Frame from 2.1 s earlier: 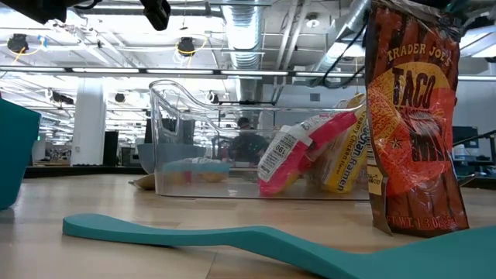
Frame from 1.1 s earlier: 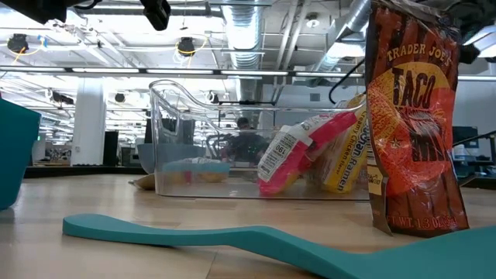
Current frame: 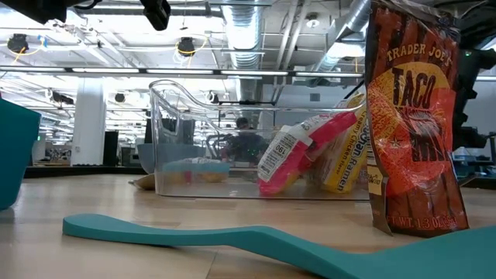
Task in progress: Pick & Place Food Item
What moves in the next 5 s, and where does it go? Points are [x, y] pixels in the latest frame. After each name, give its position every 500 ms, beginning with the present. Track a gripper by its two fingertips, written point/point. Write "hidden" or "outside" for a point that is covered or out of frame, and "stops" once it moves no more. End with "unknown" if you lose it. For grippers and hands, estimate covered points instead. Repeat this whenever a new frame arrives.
red ramen packet: hidden hidden hidden hidden hidden hidden hidden hidden hidden [378, 90] [375, 50]
robot's right gripper: [410, 164]/[421, 170] [405, 173]/[416, 180] [399, 173]/[409, 180] [396, 175]/[404, 182] [399, 178]/[400, 178] [398, 177]/[398, 177] [382, 151]/[382, 151] [375, 117]/[375, 117] [376, 84]/[376, 84] [376, 25]/[376, 25] outside

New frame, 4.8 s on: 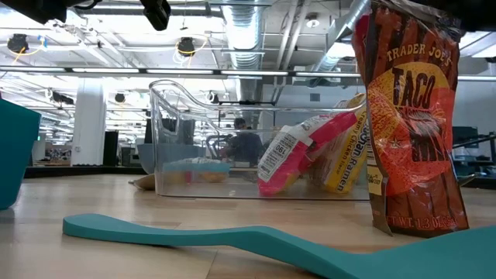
red ramen packet: [377, 59] [371, 37] [329, 29] [280, 48] [255, 86] [246, 111] [254, 119] [260, 124] [262, 126] [259, 133] [254, 145]
robot's right gripper: [379, 3]/[379, 3] outside outside outside [260, 21]/[260, 21] [257, 52]/[257, 52] [268, 66]/[268, 66] [278, 66]/[278, 66] [283, 71]/[283, 71] [282, 67]/[284, 75] [282, 67]/[284, 75]

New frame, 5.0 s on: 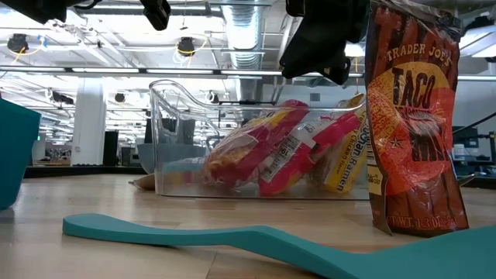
robot's left gripper: outside outside outside outside outside outside outside outside [190, 21]/outside [183, 45]/[179, 32] [185, 8]/[183, 1]
robot's right gripper: [282, 67]/[284, 75] [285, 68]/[287, 76] [295, 62]/[295, 63] [312, 47]/[312, 47] [318, 21]/[318, 21] outside [282, 4]/[282, 4] outside outside [259, 8]/[259, 8] [259, 11]/[259, 11]

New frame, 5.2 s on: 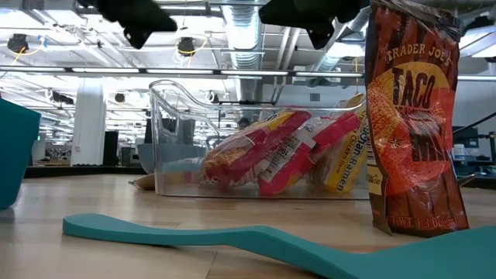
robot's left gripper: [175, 32]/[174, 30] [165, 81]/[165, 81] [161, 105]/[161, 105] [152, 129]/[146, 134] [160, 137]/[150, 146] [159, 143]/[150, 153] [168, 162]/[158, 173] [172, 167]/[163, 178] [170, 169]/[165, 175] [168, 172]/[167, 174] [170, 166]/[170, 166]

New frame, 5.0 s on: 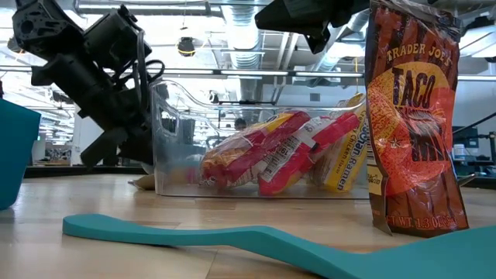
blue and yellow beef ramen packet: [196, 166] [197, 145] [198, 124] [198, 96] [198, 66] [195, 57] [197, 64] [200, 66] [201, 58] [210, 58] [209, 52]
robot's left gripper: [170, 166]/[170, 166] [182, 118]/[182, 118] [183, 93]/[183, 93] [181, 67]/[181, 67] [183, 30]/[183, 30] [182, 28]/[182, 28] [185, 35]/[185, 35] [188, 28]/[188, 28] [189, 21]/[189, 21] [198, 21]/[198, 21] [198, 15]/[198, 15]
robot's right gripper: [258, 23]/[258, 23] [257, 22]/[257, 22] [256, 21]/[256, 21] [258, 31]/[258, 31] [262, 39]/[262, 39] [260, 34]/[260, 34] [255, 14]/[255, 14] outside/[253, 11] outside/[250, 14] outside/[248, 12] [246, 8]/[248, 15]

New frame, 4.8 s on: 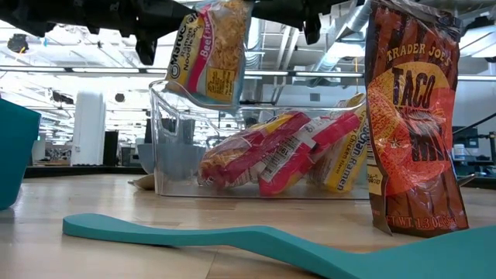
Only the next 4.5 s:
blue and yellow beef ramen packet: [210, 53] [209, 51] [208, 50] [254, 46] [285, 46] [279, 50] [261, 53] [246, 62] [228, 88] [211, 114]
robot's left gripper: [198, 16]/[198, 16] [198, 13]/[198, 13] [198, 13]/[197, 8] [198, 12]/outside outside [193, 1]/outside stops
robot's right gripper: outside/[248, 12] [246, 8]/[247, 9] [248, 5]/[248, 5] outside outside outside outside outside [229, 4]/[229, 4] [240, 62]/[240, 62]

